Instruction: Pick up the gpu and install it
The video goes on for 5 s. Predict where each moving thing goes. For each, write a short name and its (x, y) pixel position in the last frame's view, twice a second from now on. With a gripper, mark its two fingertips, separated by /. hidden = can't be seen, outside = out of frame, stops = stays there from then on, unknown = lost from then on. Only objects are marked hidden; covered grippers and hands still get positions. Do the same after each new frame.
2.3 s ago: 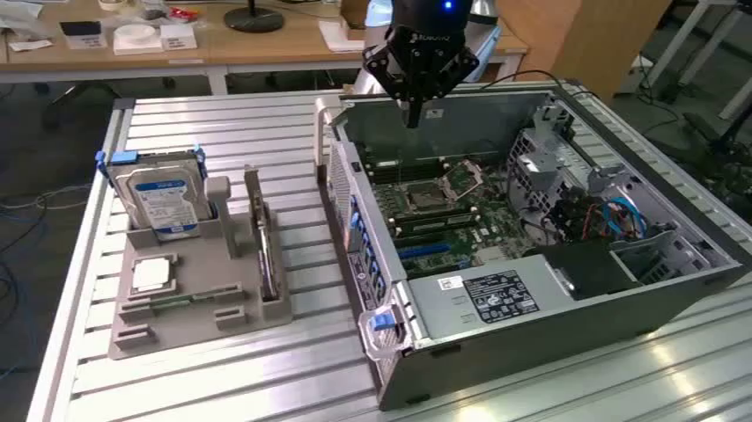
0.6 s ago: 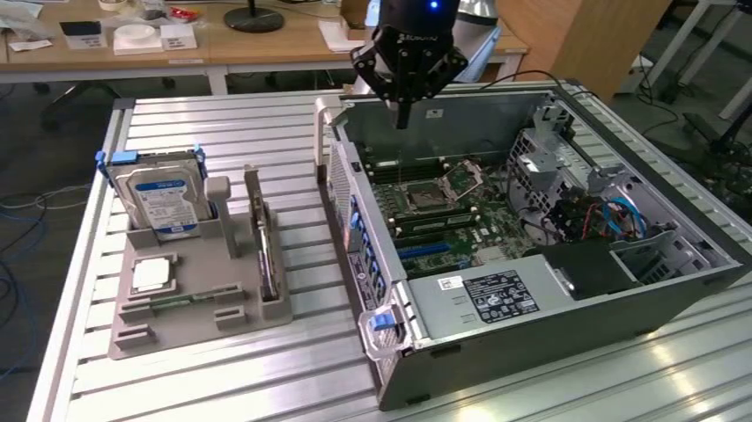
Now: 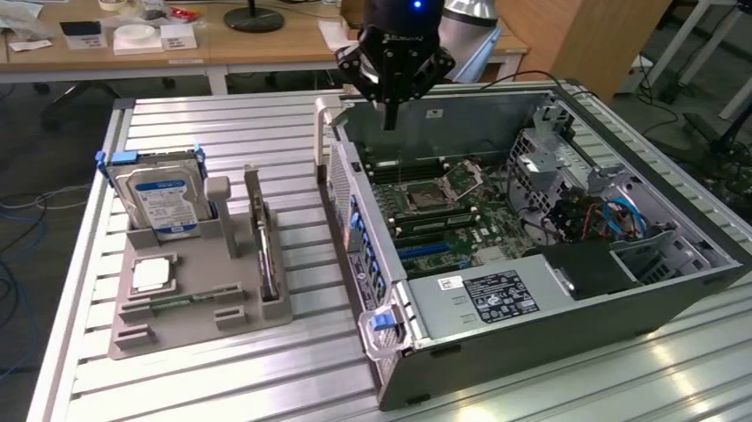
gripper: (385, 126)/(385, 126) (375, 127)/(374, 127) (364, 129)/(363, 129) (351, 131)/(350, 131) (336, 134)/(336, 134) (322, 138)/(321, 138) (311, 143)/(310, 143) (303, 145)/(302, 145) (297, 146)/(297, 147) (286, 148)/(285, 149) (270, 152)/(269, 152)

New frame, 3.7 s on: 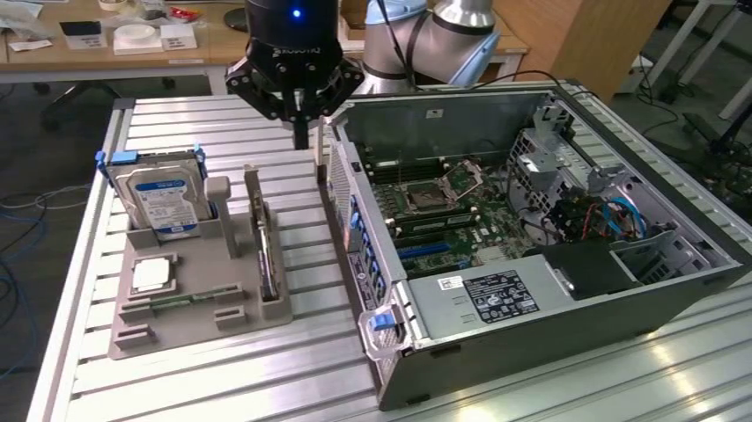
gripper: (300, 146)/(300, 146) (294, 147)/(293, 147) (279, 149)/(279, 149) (264, 154)/(263, 154) (246, 157)/(246, 157) (243, 158)/(243, 158) (243, 158)/(243, 158) (243, 158)/(243, 158) (247, 157)/(240, 158) (258, 156)/(227, 159) (267, 153)/(218, 158)

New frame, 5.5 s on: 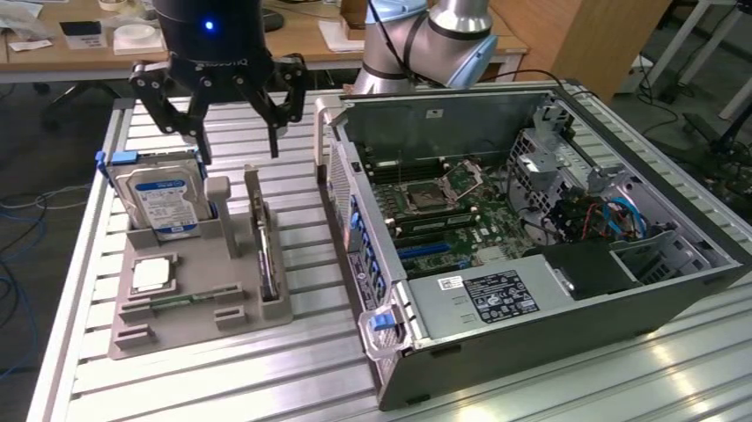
gripper: (271, 155)/(211, 161) (272, 162)/(213, 168) (273, 168)/(215, 174) (273, 173)/(216, 180) (273, 178)/(217, 187) (274, 184)/(219, 193) (275, 190)/(220, 199) (276, 198)/(222, 208) (276, 204)/(223, 214) (277, 208)/(224, 218) (277, 213)/(226, 223)

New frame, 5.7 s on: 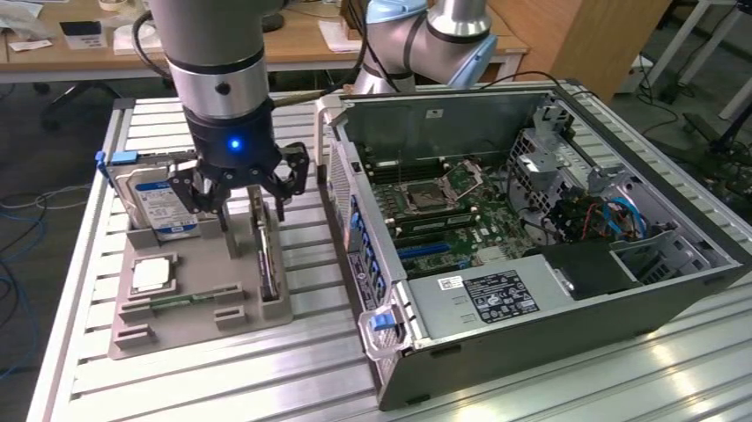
gripper: (278, 218)/(228, 228) (279, 223)/(229, 232) (280, 227)/(231, 237) (280, 229)/(233, 238) (281, 232)/(233, 241) (281, 235)/(235, 245) (281, 239)/(236, 248) (282, 243)/(237, 252) (283, 247)/(238, 256) stops

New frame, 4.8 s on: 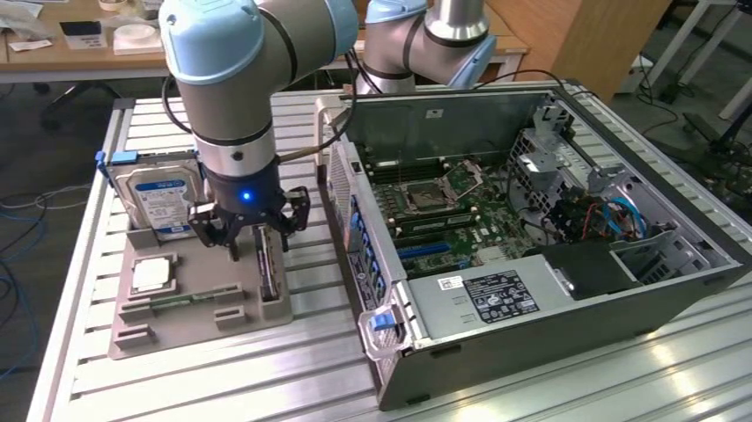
gripper: (283, 249)/(238, 258) (284, 254)/(238, 263) (281, 256)/(242, 263) (282, 256)/(243, 263) (280, 257)/(247, 263) (277, 258)/(250, 263) (275, 259)/(254, 263) (274, 259)/(259, 262) stops

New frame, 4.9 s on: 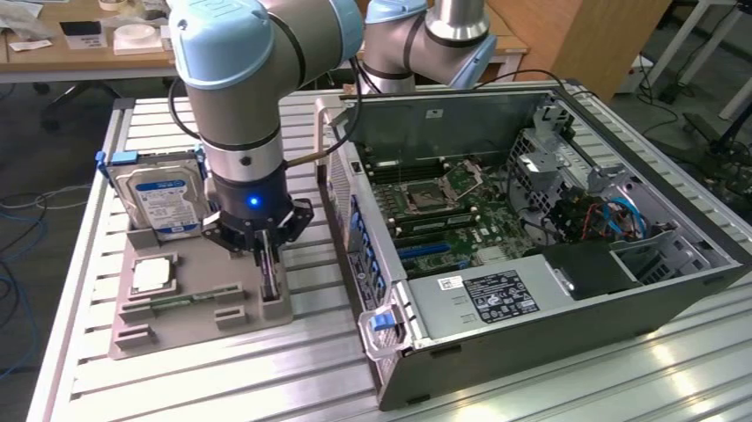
graphics card: (263, 238) (263, 236) (263, 230) (262, 223) (260, 210) (257, 196) (255, 181) (252, 166) (250, 154) (248, 142) (247, 130)
gripper: (274, 259)/(260, 262) (274, 258)/(260, 260) (273, 250)/(259, 253) (271, 241)/(257, 243) (270, 229)/(255, 232) (268, 217)/(253, 220) (267, 205)/(251, 207) (265, 191)/(248, 194) (263, 177)/(246, 179) (261, 161)/(243, 164) (259, 146)/(240, 148)

